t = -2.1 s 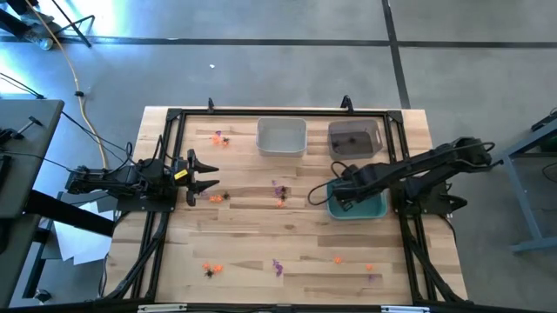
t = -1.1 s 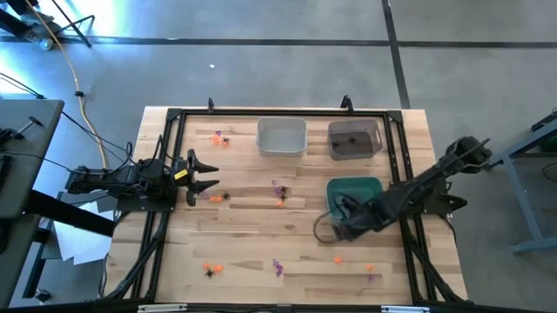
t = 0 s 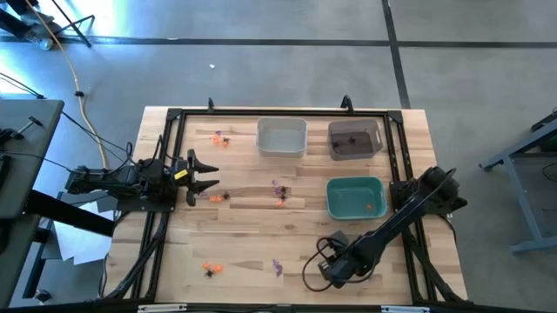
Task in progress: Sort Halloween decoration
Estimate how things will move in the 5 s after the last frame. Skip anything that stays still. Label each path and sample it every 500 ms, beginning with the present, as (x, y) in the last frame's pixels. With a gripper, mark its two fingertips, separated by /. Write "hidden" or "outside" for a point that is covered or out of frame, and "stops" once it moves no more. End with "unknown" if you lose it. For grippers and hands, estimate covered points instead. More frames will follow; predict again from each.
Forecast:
robot's right gripper: (334, 265)/(341, 261) (339, 260)/(340, 260) (350, 249)/(350, 249) (354, 234)/(354, 234) (359, 199)/(359, 199) (358, 195)/(361, 192) (353, 198)/(362, 192) (356, 214)/(366, 209) (368, 257)/(379, 255) (369, 272)/(379, 270) (367, 269)/(376, 266)

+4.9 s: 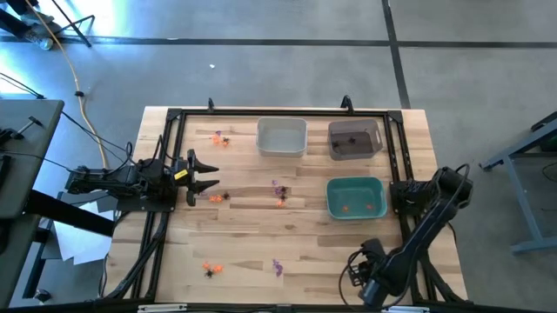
robot's right gripper: (368, 269)/(378, 267) (363, 269)/(372, 267) (363, 268)/(371, 266) (366, 268)/(366, 267) (362, 259)/(362, 259) (364, 235)/(364, 235) (365, 203)/(365, 203) (355, 187)/(355, 187) (353, 190)/(358, 187) (357, 215)/(364, 212) (363, 263)/(371, 262)

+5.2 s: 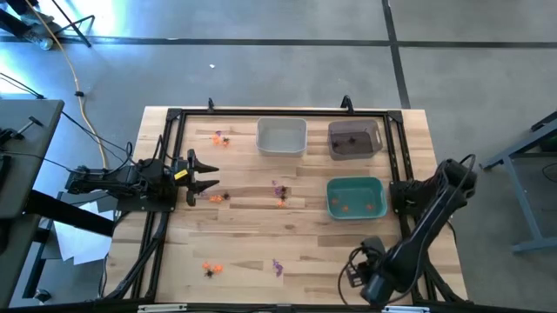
robot's right gripper: (366, 272)/(374, 271) (371, 280)/(381, 277) (369, 280)/(379, 277) (366, 280)/(376, 276) (367, 280)/(370, 279) (367, 279)/(367, 279) (364, 272)/(369, 270) (357, 273)/(367, 270) (354, 265)/(364, 261) (355, 270)/(365, 266) (354, 271)/(364, 267)

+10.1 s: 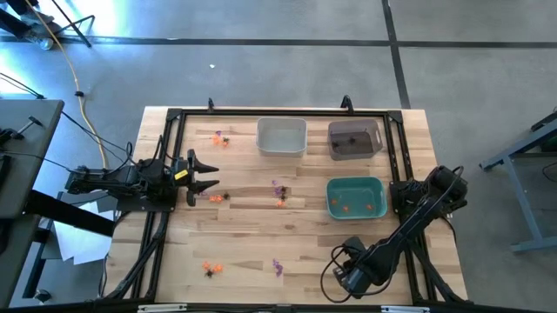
robot's right gripper: (351, 269)/(359, 265) (350, 269)/(358, 265) (354, 267)/(354, 267) (355, 268)/(355, 268) (353, 266)/(353, 266) (312, 215)/(312, 215) (283, 144)/(283, 144) (282, 135)/(284, 134) (286, 141)/(290, 137) (313, 185)/(317, 180) (297, 222)/(302, 216)

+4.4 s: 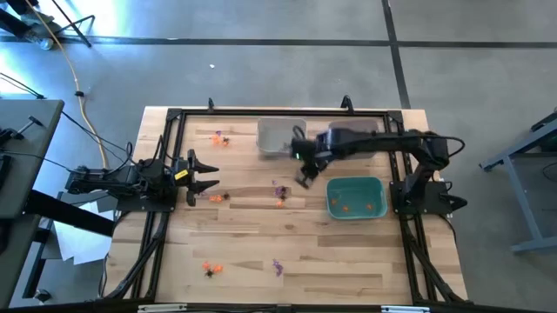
purple toy spider: (276, 263) (276, 263) (276, 263) (276, 263) (276, 263) (276, 263) (276, 263) hidden hidden (267, 262) (263, 262)
robot's right gripper: (308, 173)/(312, 168) (302, 219)/(306, 213) (282, 251)/(286, 246) (279, 280)/(282, 275) (277, 270)/(280, 264) (276, 263)/(279, 258) (274, 263)/(278, 258) (272, 261)/(276, 255) (273, 264)/(276, 258) (273, 266)/(276, 260) (278, 267)/(281, 261)

